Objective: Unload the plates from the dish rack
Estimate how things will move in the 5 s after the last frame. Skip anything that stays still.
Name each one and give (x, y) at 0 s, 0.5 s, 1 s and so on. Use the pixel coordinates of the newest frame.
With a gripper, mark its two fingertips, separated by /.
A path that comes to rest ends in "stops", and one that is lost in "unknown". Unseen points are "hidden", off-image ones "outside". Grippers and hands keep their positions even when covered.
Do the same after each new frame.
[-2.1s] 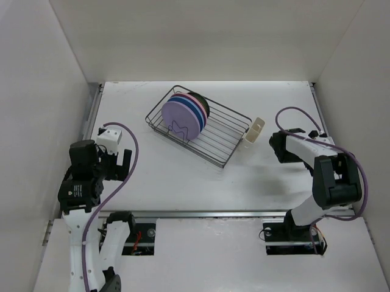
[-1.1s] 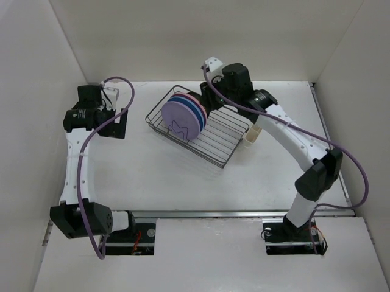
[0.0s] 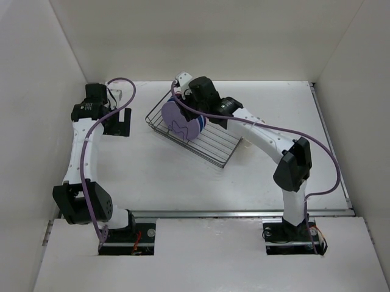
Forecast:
purple plate: (181, 120) (181, 120) (182, 115) (173, 112) (161, 149) (156, 160) (143, 171) (141, 175) stops
blue plate: (185, 116) (185, 116) hidden (185, 116) (185, 116) (185, 116) (185, 116) (185, 115) (183, 110) (169, 109) (144, 169)
robot's left gripper: (101, 133)/(127, 134) (102, 133)/(127, 135) (109, 140)/(133, 140) (120, 133)/(142, 134) (132, 143)/(143, 143) (134, 156)/(136, 156) (122, 172)/(124, 172) (111, 174)/(127, 173) (105, 163)/(123, 162) (102, 160)/(121, 159) (77, 158)/(97, 152)
robot's right gripper: (182, 112)/(189, 106) (187, 110)/(189, 109) (194, 103)/(195, 102) (191, 94)/(191, 94) (173, 130)/(173, 130) (165, 139)/(174, 129) (187, 105)/(193, 103) (192, 113)/(201, 109) (202, 107)/(203, 107) (189, 100)/(189, 100) (158, 156)/(158, 155)

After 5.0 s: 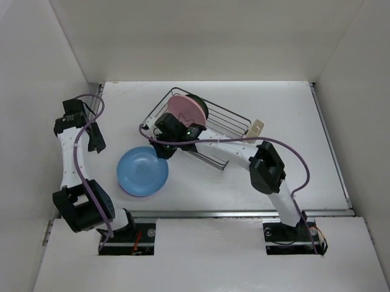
blue plate: (143, 171) (141, 176) (141, 176) (141, 176) (141, 176) (142, 178) (144, 179) hidden hidden hidden hidden
pink plate: (187, 113) (187, 113) (187, 113) (188, 112) (180, 108) (158, 129) (142, 178) (143, 183) stops
robot's left gripper: (76, 158)/(97, 151) (77, 157)/(98, 150) (81, 158)/(101, 151) (82, 159)/(102, 152) (82, 160)/(103, 154) (82, 159)/(103, 153) (82, 158)/(103, 152) (84, 157)/(105, 151) (89, 158)/(109, 153) stops
robot's right gripper: (158, 156)/(158, 155) (151, 145)/(166, 130) (196, 106)/(213, 100) (205, 108)/(206, 108) (206, 99)/(206, 99) (168, 124)/(169, 124) (152, 170)/(162, 155) (182, 91)/(194, 87) (199, 108)/(204, 107) (196, 104)/(205, 100) (194, 115)/(201, 111)

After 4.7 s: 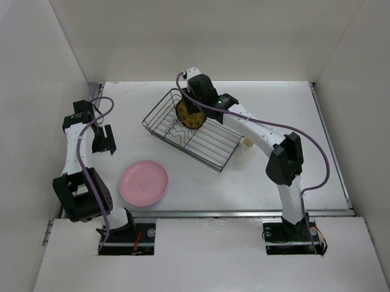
small yellow patterned plate: (191, 113) (191, 113) (191, 113) (191, 113) (191, 113) (191, 113) (191, 112) (189, 109) (190, 142) (191, 175) (193, 184)
robot's right gripper: (189, 105)/(197, 101) (195, 116)/(202, 112) (194, 107)/(202, 103) (194, 112)/(200, 109) (196, 110)/(200, 107) (195, 106)/(201, 103) (200, 111)/(200, 111) (205, 94)/(205, 94) (200, 134)/(200, 134) (204, 175)/(204, 175) (199, 176)/(205, 170)

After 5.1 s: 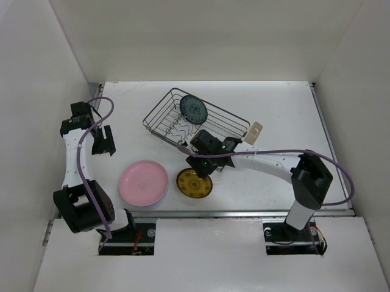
small teal patterned plate: (193, 109) (193, 109) (193, 109) (196, 103) (188, 106) (189, 168) (187, 189) stops
wire dish rack with cutlery holder: (197, 129) (197, 129) (197, 129) (196, 128) (196, 128) (196, 128) (196, 128) (197, 127) (197, 127) (203, 122) (205, 120)
robot's left gripper: (89, 159)/(110, 154) (89, 159)/(110, 155) (87, 158)/(108, 154) (87, 158)/(108, 154) (86, 157)/(107, 153) (88, 159)/(109, 154) (87, 159)/(109, 154) (87, 159)/(109, 154) (87, 159)/(109, 154) (87, 159)/(109, 154) (79, 157)/(103, 150)
robot's right gripper: (199, 176)/(205, 169) (193, 103)/(208, 97) (198, 106)/(205, 103) (205, 100)/(205, 100) (199, 103)/(200, 102) (198, 175)/(198, 175) (194, 183)/(201, 171) (197, 165)/(209, 151) (211, 163)/(225, 152) (227, 149)/(244, 141) (287, 116)/(313, 126)

